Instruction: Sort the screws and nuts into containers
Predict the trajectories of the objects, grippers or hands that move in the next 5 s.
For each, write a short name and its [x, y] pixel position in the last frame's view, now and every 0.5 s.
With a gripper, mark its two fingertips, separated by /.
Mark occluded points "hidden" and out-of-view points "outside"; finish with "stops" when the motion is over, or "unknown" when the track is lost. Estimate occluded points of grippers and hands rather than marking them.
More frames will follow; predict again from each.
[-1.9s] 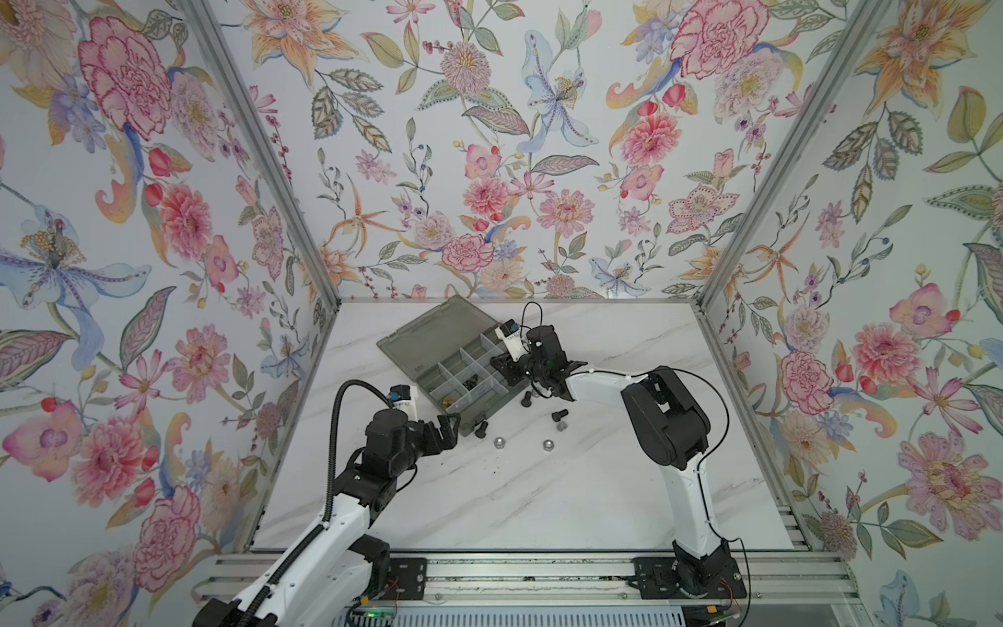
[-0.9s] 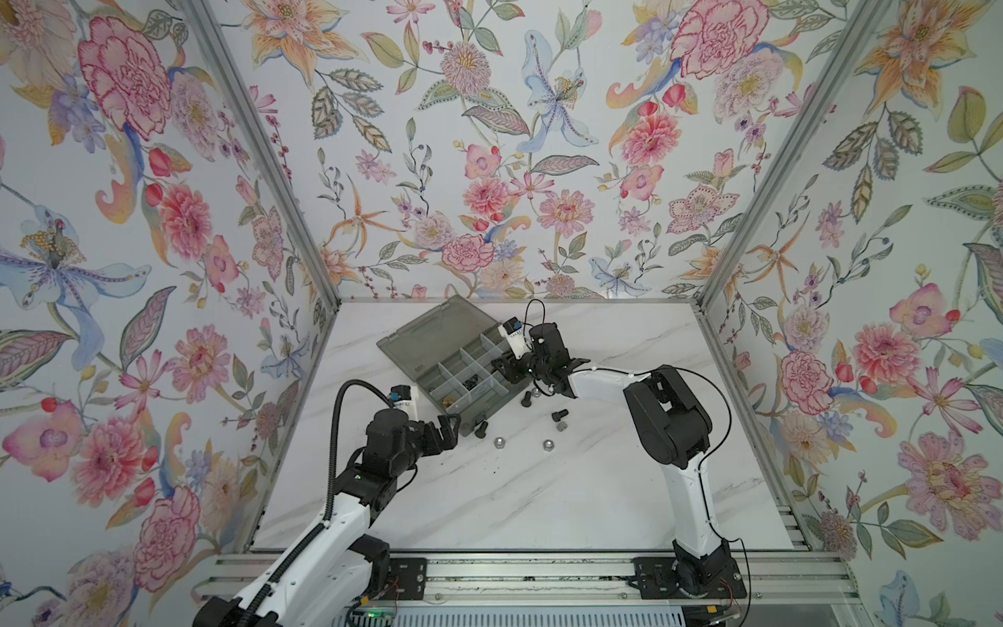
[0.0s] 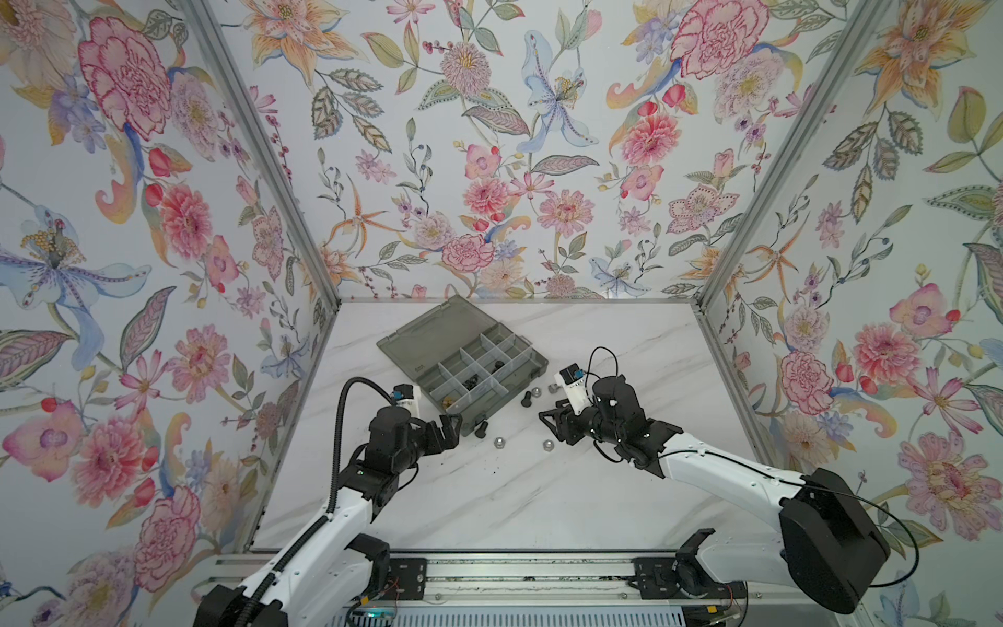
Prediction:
silver hex nut: [500, 442] [500, 442] [500, 442] [500, 442] [500, 442] [500, 442] [505, 439] [520, 392] hidden hidden hidden
robot's right gripper: [540, 415]/[556, 405] [528, 453]/[543, 440] [506, 460]/[519, 445] [496, 454]/[509, 440] [494, 450]/[505, 438] [495, 446]/[503, 438] [500, 444]/[505, 439] [515, 392]/[520, 387] [516, 343]/[521, 339] [509, 345]/[515, 342] [510, 349]/[518, 345]

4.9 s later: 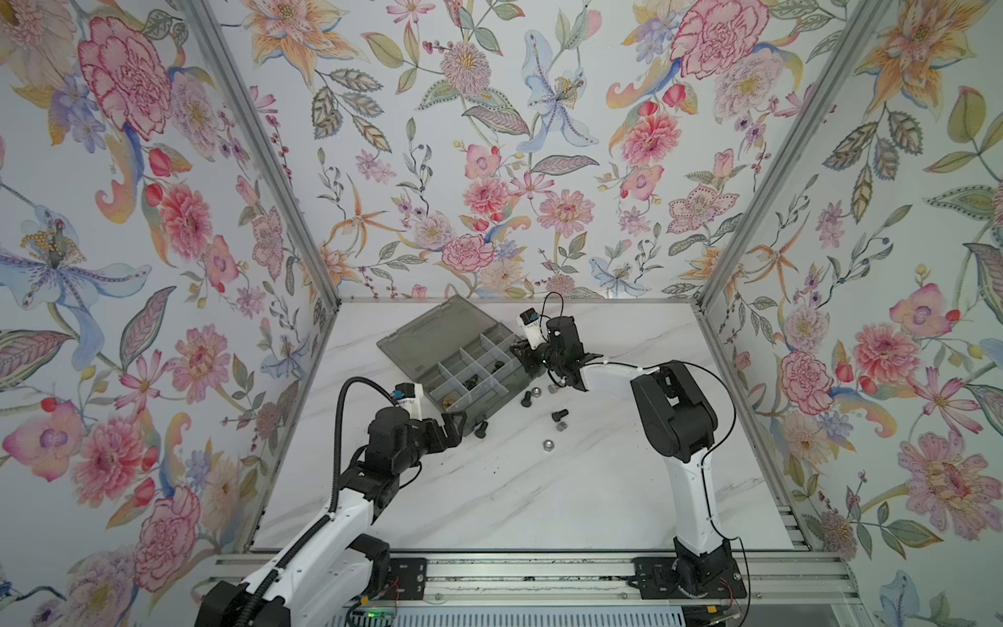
silver hex nut: [549, 445] [549, 445] [549, 445] hidden [549, 445] [547, 445] [545, 445] [543, 446] [541, 406] hidden hidden
robot's right gripper: [511, 348]/[517, 345] [510, 351]/[522, 344] [516, 368]/[532, 357] [534, 433]/[550, 423] [540, 450]/[557, 441] [541, 451]/[557, 443] [540, 453]/[550, 448] [539, 450]/[544, 447] [540, 431]/[544, 428] [528, 344]/[533, 341] [516, 348]/[520, 346]

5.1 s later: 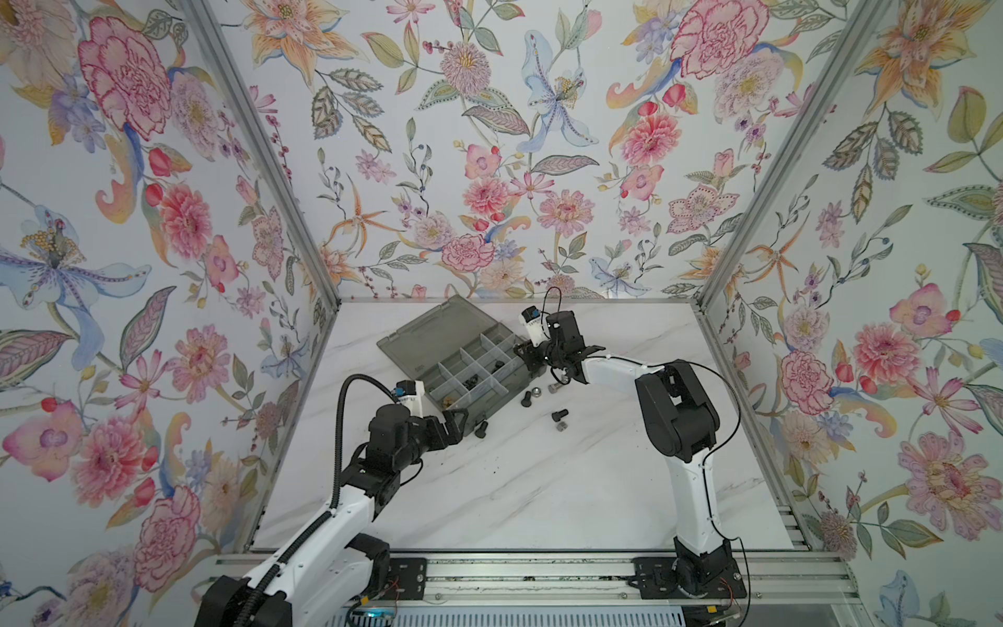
robot's right gripper: [516, 349]/[520, 347] [514, 350]/[519, 348] [513, 351]/[521, 346] [521, 346]/[533, 340] [548, 398]/[563, 393] [558, 432]/[575, 427] [551, 429]/[566, 424] [556, 429]/[563, 426] [554, 424]/[560, 422] [534, 364]/[540, 361] [511, 338]/[517, 335]

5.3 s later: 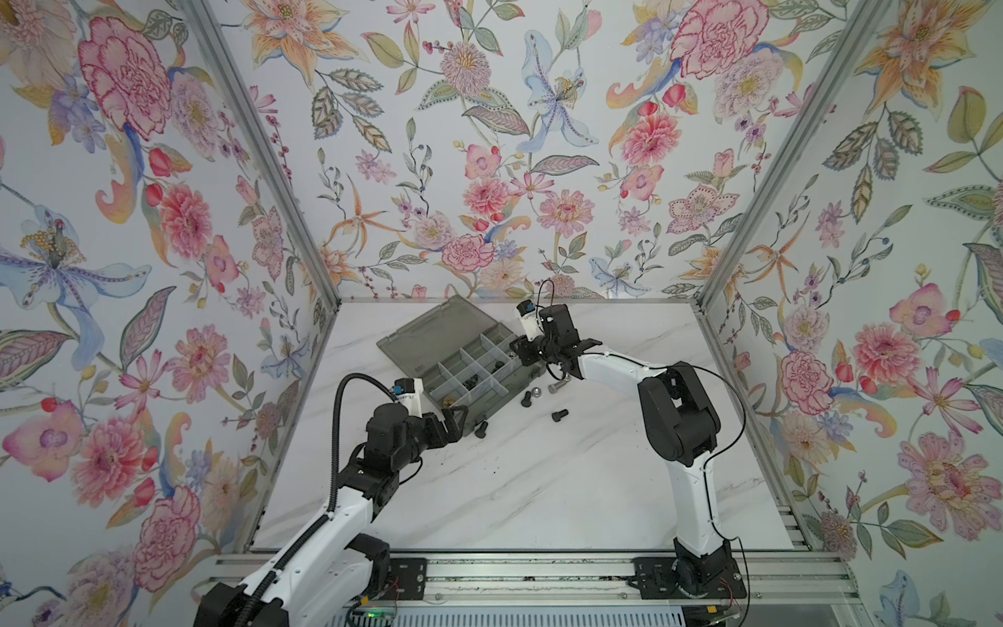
robot's right gripper: [512, 344]/[518, 341] [514, 350]/[519, 347] [511, 351]/[522, 346] [519, 357]/[532, 351] [540, 391]/[553, 384] [535, 398]/[548, 391] [533, 403]/[546, 397] stops

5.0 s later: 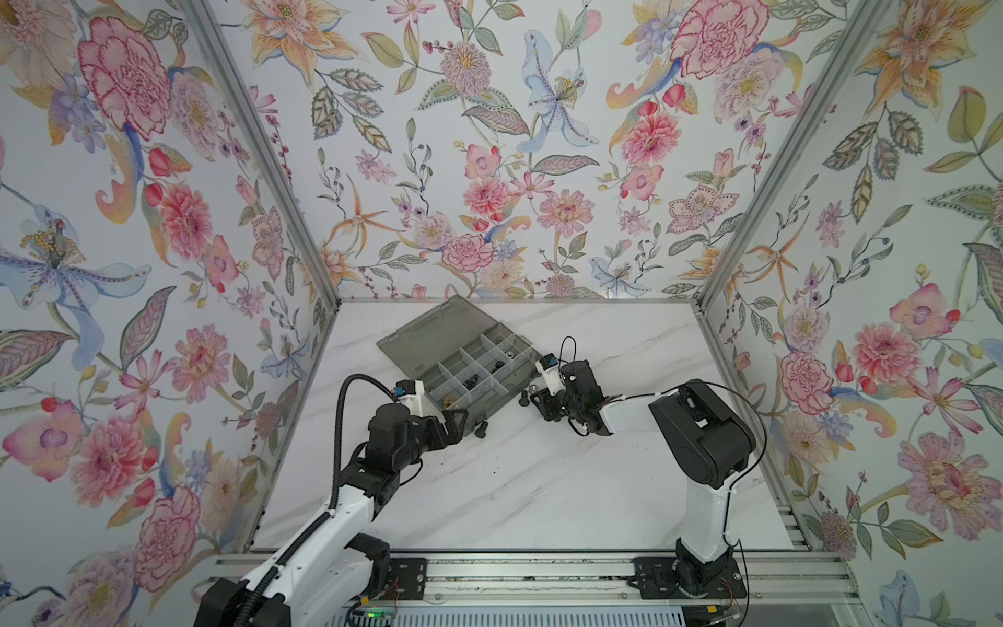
silver hex nut: [536, 392] [535, 391] [534, 390] [532, 388] [530, 387] [532, 392] [534, 397] [539, 400] [536, 371] hidden hidden
robot's right gripper: [531, 398]/[541, 394] [528, 394]/[537, 390] [528, 393]/[536, 389] [524, 392]/[534, 387] [527, 391]/[533, 388] [527, 393]/[533, 390] [532, 399]/[537, 397] [536, 404]/[542, 402] [536, 382]/[542, 379] [518, 334]/[523, 331] [514, 344]/[519, 342]

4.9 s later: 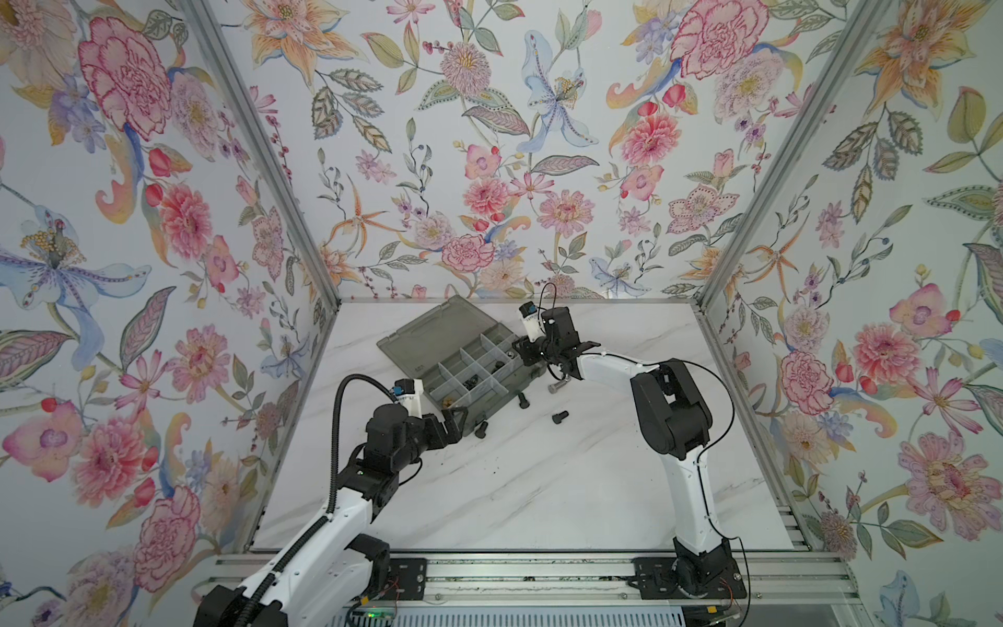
robot's right gripper: [514, 344]/[519, 342] [512, 345]/[520, 341] [528, 345]/[542, 340] [563, 361]/[579, 358] [559, 363]/[574, 360] [556, 371]/[571, 368] [561, 384]/[576, 380] [561, 382]/[573, 379] [560, 380]/[572, 377] [562, 379]/[569, 377] [560, 351]/[566, 349]

